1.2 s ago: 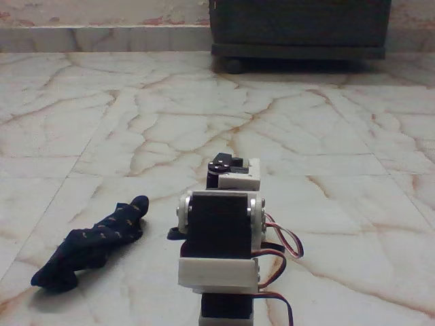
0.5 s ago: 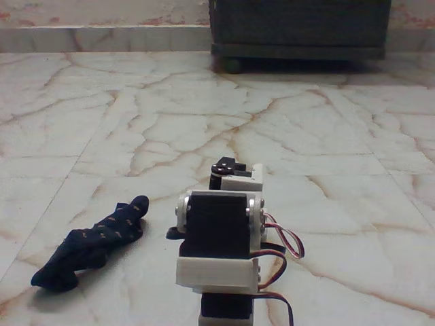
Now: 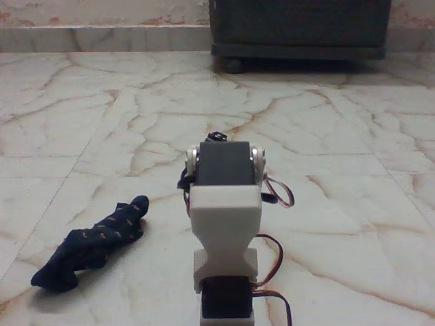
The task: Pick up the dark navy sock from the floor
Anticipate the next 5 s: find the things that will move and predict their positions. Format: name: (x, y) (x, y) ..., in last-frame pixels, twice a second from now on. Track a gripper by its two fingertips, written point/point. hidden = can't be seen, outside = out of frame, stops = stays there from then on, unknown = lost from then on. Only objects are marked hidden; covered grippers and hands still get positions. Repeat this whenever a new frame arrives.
dark navy sock: (92, 244) (92, 244) (92, 244) (92, 244) (90, 247) (102, 246) (124, 241) (177, 236) (226, 239) (263, 182) (266, 160)
gripper: (230, 155)/(230, 155) (188, 214)/(188, 214) (138, 247)/(136, 245) (110, 246)/(104, 239) (95, 294)/(90, 287) (89, 298)/(89, 297) (125, 272)/(125, 272) (180, 241)/(179, 241) (220, 217)/(220, 216) (254, 173)/(254, 173) (253, 157)/(253, 157)

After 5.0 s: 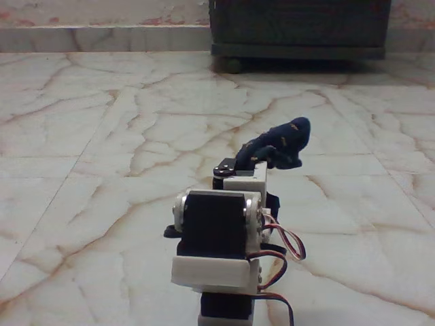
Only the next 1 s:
dark navy sock: (266, 160) (257, 158) (256, 158)
gripper: (257, 157)/(256, 157) (244, 157)/(244, 157) (244, 157)/(244, 157)

